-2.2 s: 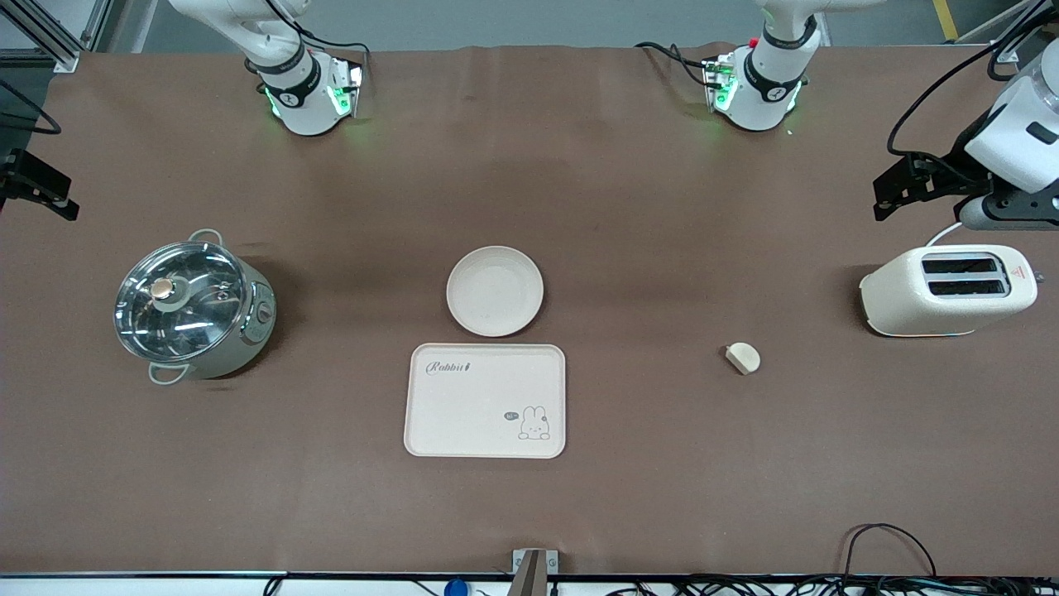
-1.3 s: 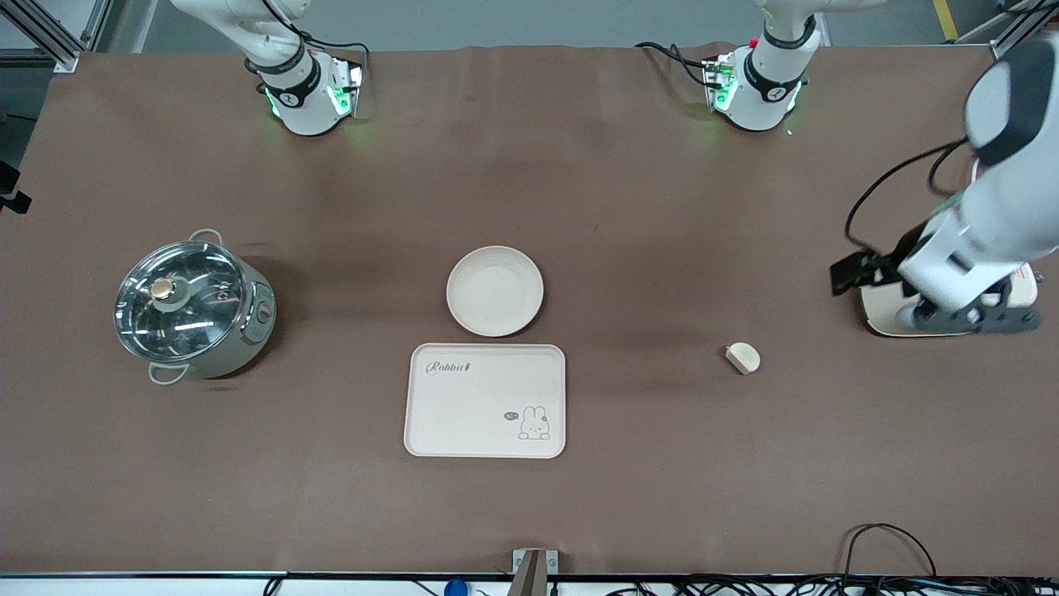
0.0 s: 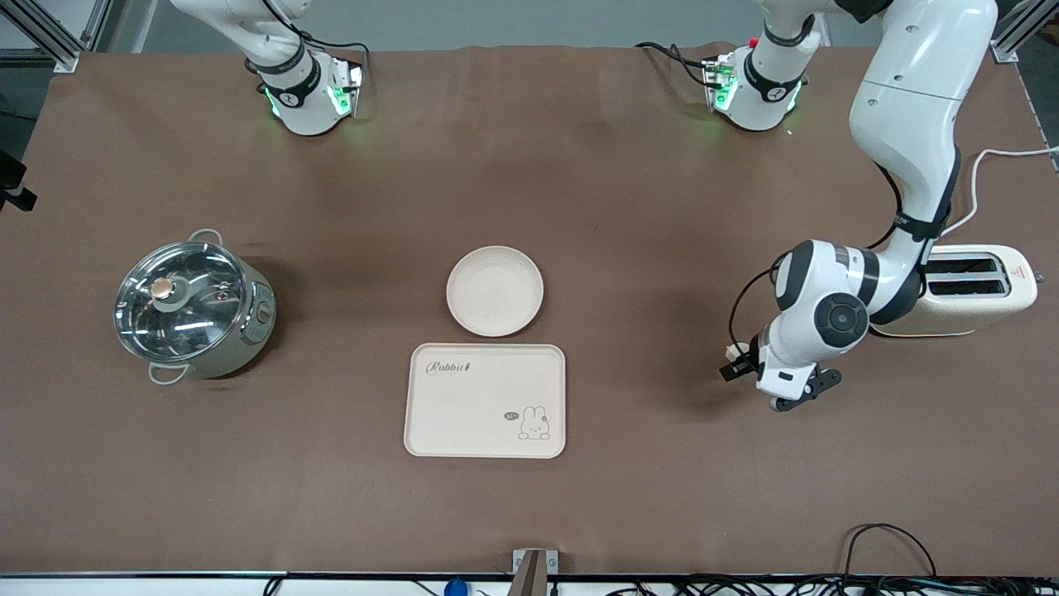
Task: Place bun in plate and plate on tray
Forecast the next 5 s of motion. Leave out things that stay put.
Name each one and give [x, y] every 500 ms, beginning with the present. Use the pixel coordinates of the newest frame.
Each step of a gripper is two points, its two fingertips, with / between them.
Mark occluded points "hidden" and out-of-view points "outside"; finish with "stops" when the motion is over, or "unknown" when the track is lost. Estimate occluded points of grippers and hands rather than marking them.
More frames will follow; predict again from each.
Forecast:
small white bun: [743, 358] [729, 356] [709, 354] hidden hidden hidden hidden [516, 285] stops
robot's left gripper: [729, 372]/[762, 354] [734, 369]/[753, 357] [709, 360]/[714, 357] [614, 333]/[620, 330] [528, 289]/[534, 286] [509, 289]/[519, 284] [483, 299]/[519, 280] [582, 338]/[629, 314] [780, 319]/[845, 301] [882, 243]/[958, 237] [895, 190]/[969, 185]

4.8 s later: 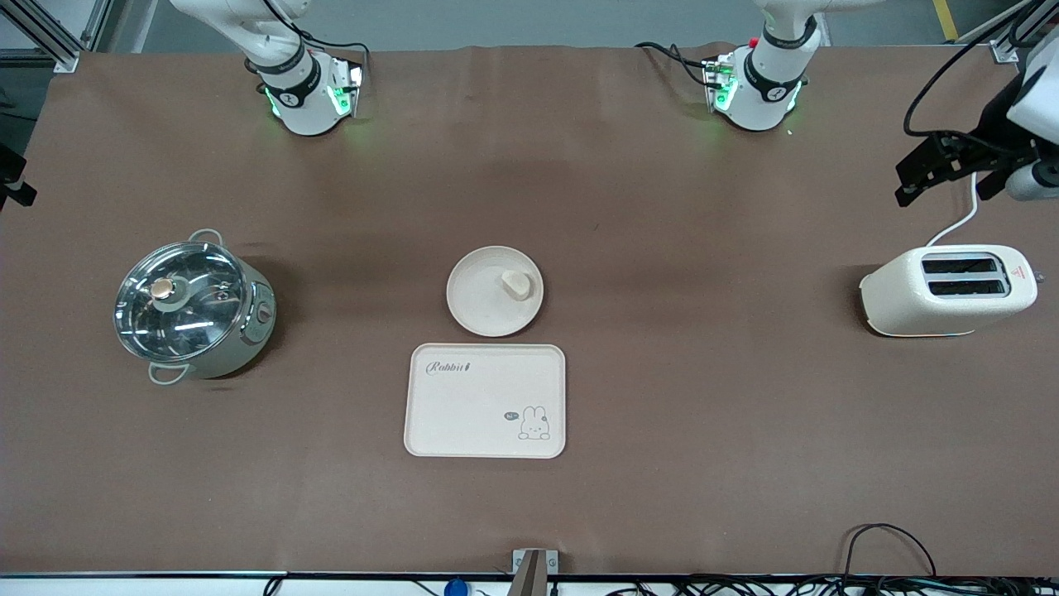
robot's left gripper: [901, 201]/[975, 195] [896, 191]/[970, 185] [893, 189]/[967, 186] [889, 190]/[963, 188] [885, 195]/[959, 193] [885, 196]/[959, 194] [885, 197]/[959, 194] [891, 205]/[965, 201] [892, 218]/[966, 214] [886, 228]/[958, 225] [880, 251]/[950, 247]
robot's right gripper: outside/[29, 200] outside/[29, 200] outside/[37, 199] outside/[52, 199] outside/[51, 204] outside/[57, 206] [5, 236]/[83, 233] outside/[76, 231] [16, 203]/[89, 202] [21, 193]/[93, 193] [82, 254]/[142, 249]

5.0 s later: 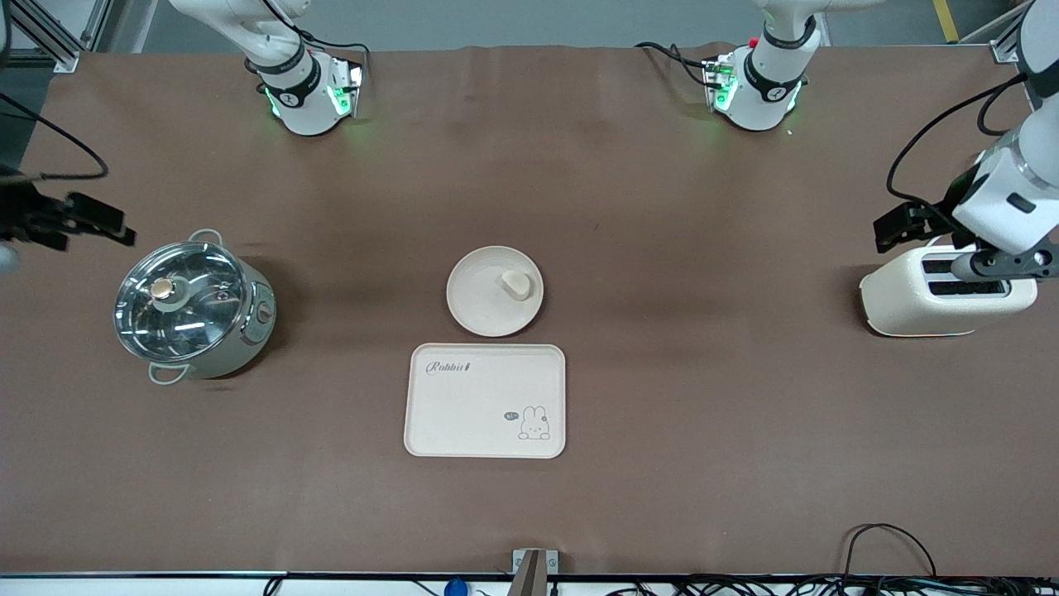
small white bun: [516, 285] [516, 285] [516, 285] [516, 285] [517, 286] [522, 310] [527, 334] [522, 372] [510, 420] stops
round cream plate: [495, 290] [495, 290] [495, 290] [495, 290] [495, 291] [498, 307] [500, 323] [494, 360] [483, 409] stops
robot's left gripper: [881, 247]/[951, 244] [878, 271]/[947, 267] [872, 278]/[939, 275] [872, 282]/[939, 280] [884, 294]/[953, 294] [885, 299]/[954, 299] [885, 303]/[953, 303] [879, 305]/[948, 305] [877, 307]/[945, 308] [877, 303]/[945, 305] [866, 302]/[933, 307]
robot's right gripper: [68, 244]/[131, 239] [232, 311]/[280, 314] [347, 300]/[391, 301] [418, 300]/[458, 299] [440, 305]/[463, 304] [452, 307]/[457, 306] [465, 308]/[468, 309] [421, 377]/[423, 378] [434, 401]/[437, 402] [419, 409]/[430, 413] [400, 405]/[436, 417]

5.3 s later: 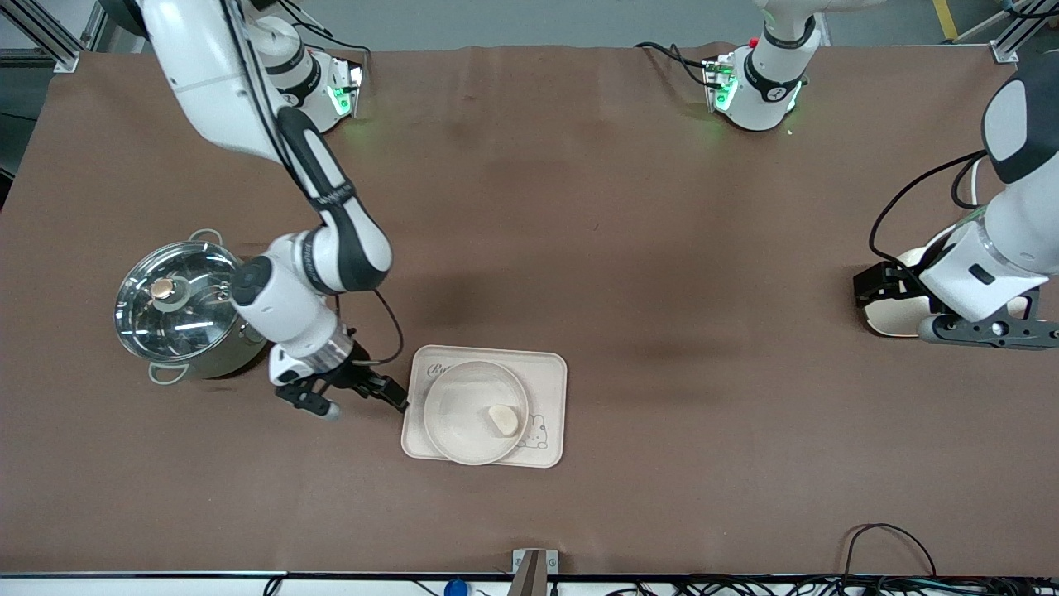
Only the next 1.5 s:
robot's left gripper: [861, 302]/[929, 307] [805, 298]/[871, 309] [882, 237]/[961, 243] [891, 195]/[969, 201]
robot's right gripper: [369, 397]/[405, 411] [236, 348]/[285, 358] [122, 285]/[184, 291] [23, 197]/[99, 201]

